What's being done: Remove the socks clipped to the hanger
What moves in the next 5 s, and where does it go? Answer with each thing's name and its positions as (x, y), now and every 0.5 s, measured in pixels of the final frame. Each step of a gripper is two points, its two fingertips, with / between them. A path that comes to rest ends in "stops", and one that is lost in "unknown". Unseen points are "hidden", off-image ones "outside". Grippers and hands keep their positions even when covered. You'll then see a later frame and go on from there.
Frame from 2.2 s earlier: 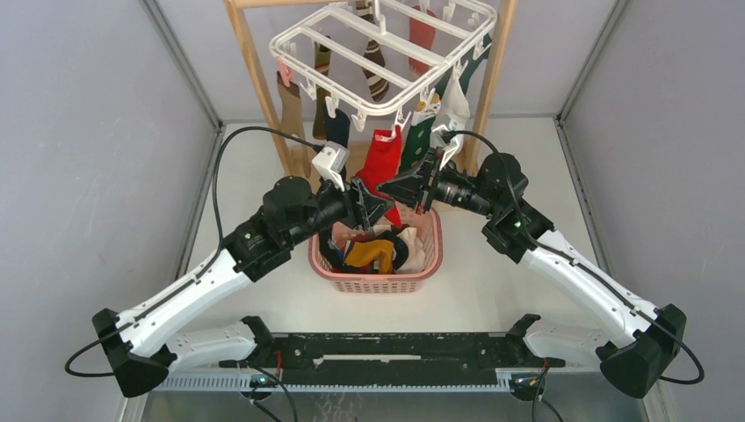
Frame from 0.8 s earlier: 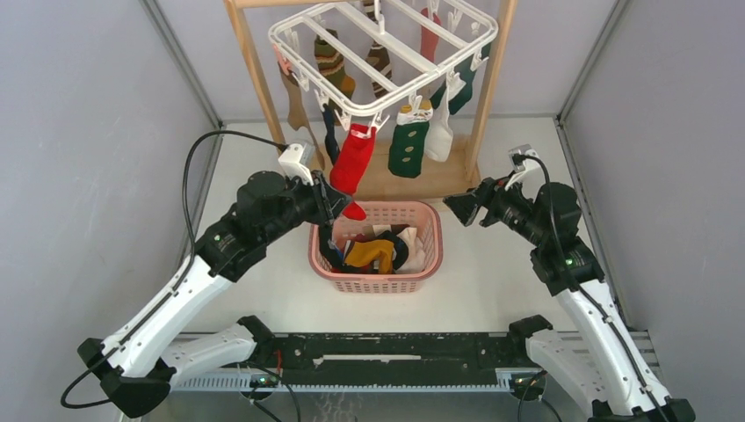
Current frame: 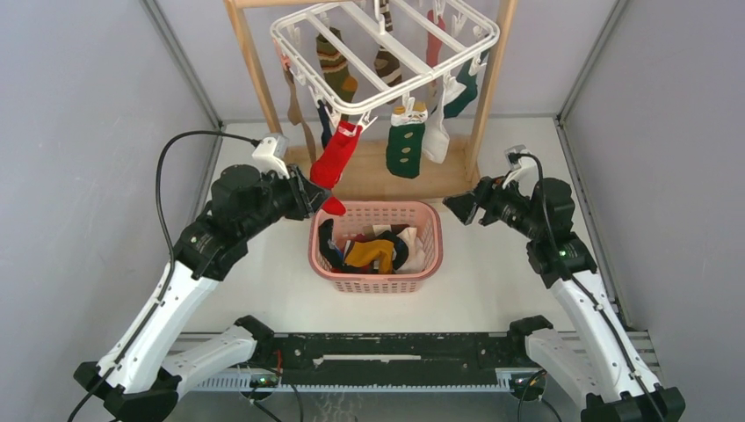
green snowman sock: (405, 140) (404, 140) (404, 140) (402, 142) (401, 144) (404, 144) (404, 150) (406, 152) (407, 155) (410, 157) (416, 155)
bright red sock: (334, 164) (335, 165) (335, 166) (335, 166) (335, 167) (336, 168) (346, 174) (363, 173) (378, 170) (382, 168) (384, 164)
robot's left gripper: (324, 191)/(329, 191) (326, 193)/(331, 193) (326, 193)/(331, 194) (325, 193)/(331, 194) (325, 194)/(331, 195) (327, 194)/(333, 195) (326, 193)/(335, 194) (318, 195)/(339, 197) (318, 218)/(340, 223) (328, 252)/(349, 260) (331, 253)/(354, 259)
robot's right gripper: (446, 199)/(465, 193) (432, 181)/(449, 176) (424, 165)/(440, 160) (421, 155)/(437, 150) (406, 153)/(422, 147) (388, 151)/(403, 141) (385, 171)/(395, 163) (387, 172)/(392, 167) (391, 174)/(391, 174) (385, 169)/(385, 169) (391, 171)/(391, 171)

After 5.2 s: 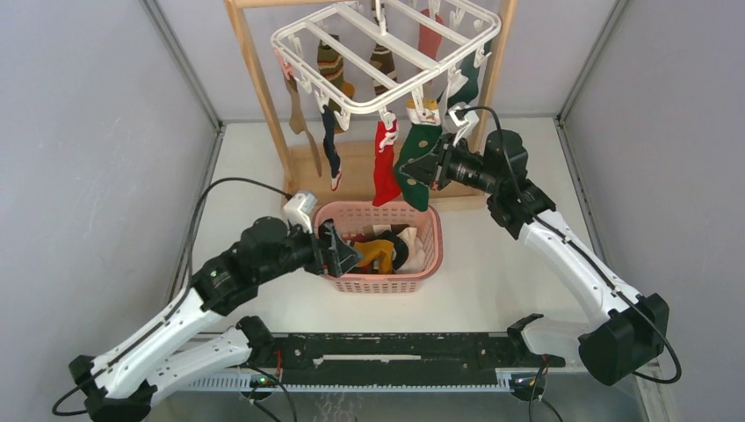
green snowman sock: (418, 155) (423, 157) (415, 161) (403, 168) (387, 177) (385, 180) (387, 179) (385, 179) (386, 177) stops
bright red sock: (385, 163) (381, 163) (382, 165) (373, 163) (359, 164) stops
robot's left gripper: (337, 250)/(362, 255) (354, 234)/(380, 236) (354, 227)/(380, 228) (353, 226)/(379, 230) (348, 226)/(374, 235) (352, 220)/(378, 231) (370, 209)/(393, 222) (381, 207)/(393, 216) (390, 212)/(393, 214) (387, 216)/(390, 217) (381, 212)/(384, 213)
robot's right gripper: (401, 168)/(401, 168) (411, 174)/(411, 174) (407, 181)/(407, 181) (391, 194)/(391, 194) (375, 206)/(375, 206) (368, 214)/(368, 214) (372, 207)/(372, 207) (369, 204)/(369, 204) (369, 202)/(369, 202) (370, 206)/(377, 203) (389, 215)/(403, 209)

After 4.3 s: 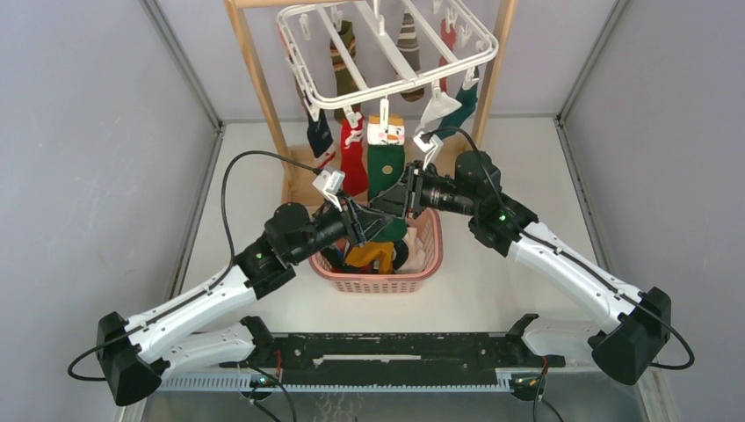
green snowman sock: (387, 177) (388, 175) (388, 169) (382, 165) (384, 153) (387, 137) (395, 159) (396, 152) (395, 148) (395, 148) (401, 151)
bright red sock: (353, 156) (355, 159) (360, 159) (359, 157) (360, 157) (362, 157) (365, 165) stops
robot's left gripper: (389, 215)/(392, 217) (383, 214)/(386, 215) (378, 204)/(380, 205) (377, 193)/(378, 194) (374, 189)/(375, 190) (376, 195)/(375, 196) (370, 203)/(375, 205) (367, 211)/(376, 212) stops
robot's right gripper: (368, 204)/(372, 202) (382, 212)/(396, 206) (400, 221)/(415, 215) (409, 224)/(424, 219) (410, 224)/(425, 218) (414, 218)/(429, 214) (409, 176)/(424, 171) (402, 150)/(420, 142) (393, 145)/(407, 135) (382, 151)/(391, 143) (383, 160)/(389, 155)

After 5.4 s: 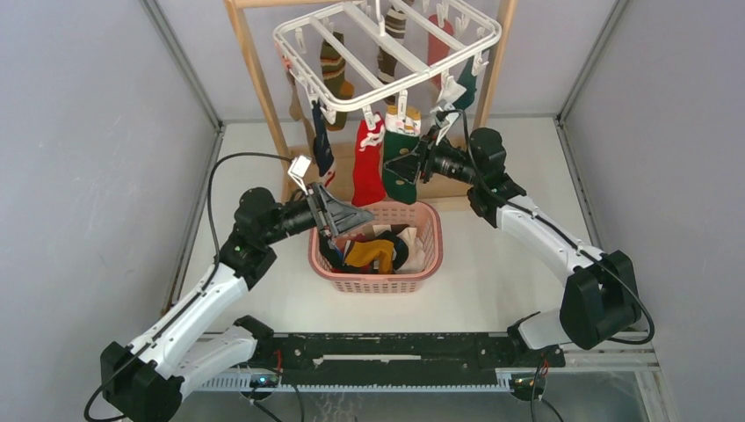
green snowman sock: (402, 154) (399, 158) (397, 162) stops
robot's left gripper: (363, 211)/(372, 214) (359, 212)/(369, 215) (370, 218)/(383, 224) (371, 210)/(388, 216) (376, 201)/(388, 205) (384, 203)/(387, 204) (386, 202)/(386, 202) stops
robot's right gripper: (384, 164)/(390, 158) (389, 168)/(389, 168) (387, 170)/(387, 170) (377, 172)/(377, 172) (374, 176)/(374, 176) (374, 178)/(374, 178) (374, 178)/(374, 178) (375, 186)/(387, 175) (400, 203)/(415, 192) (421, 220)/(439, 214) (442, 214)/(461, 202)

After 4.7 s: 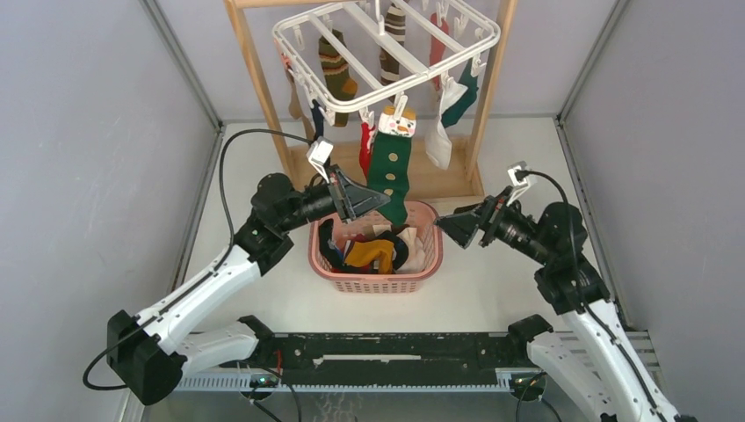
robot's right gripper: (436, 218)/(454, 210) (443, 204)/(461, 192) (440, 181)/(457, 168) (424, 143)/(438, 131) (423, 114)/(435, 104) (416, 110)/(427, 99) (408, 103)/(415, 91) (401, 104)/(406, 92) (399, 99)/(401, 88) (400, 99)/(402, 88) (404, 96)/(405, 88)

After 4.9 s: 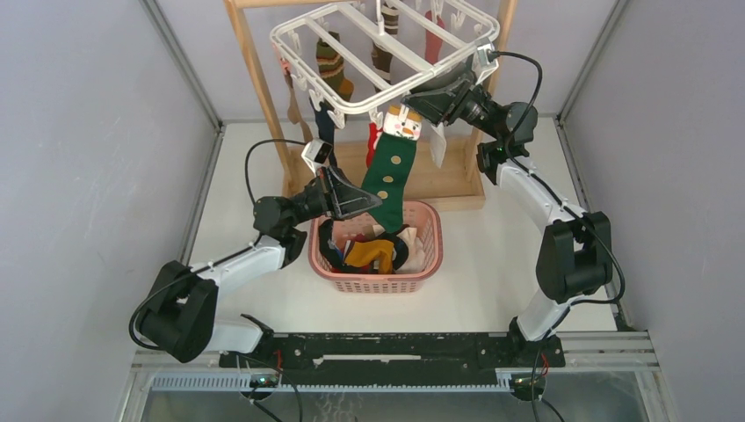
green snowman sock: (392, 169) (391, 169) (390, 170) (378, 210) (371, 236) (374, 235) (377, 238) (369, 246) (361, 243) (352, 237) (352, 237)
robot's left gripper: (383, 199)/(383, 199) (383, 199)/(383, 199) (383, 200)/(383, 200) (378, 214)/(378, 214) (378, 214)/(378, 214) (379, 216)/(379, 216) (385, 220)/(384, 219) (373, 232)/(381, 229) (345, 230)/(370, 230) (328, 223)/(358, 227) (304, 213)/(338, 216)
robot's right gripper: (404, 96)/(405, 88) (404, 95)/(405, 92) (404, 95)/(404, 93) (403, 95)/(404, 93) (404, 97)/(405, 92) (406, 112)/(412, 102) (417, 145)/(430, 133) (425, 168)/(442, 156) (434, 191)/(454, 179) (439, 197)/(462, 188) (442, 197)/(466, 188)

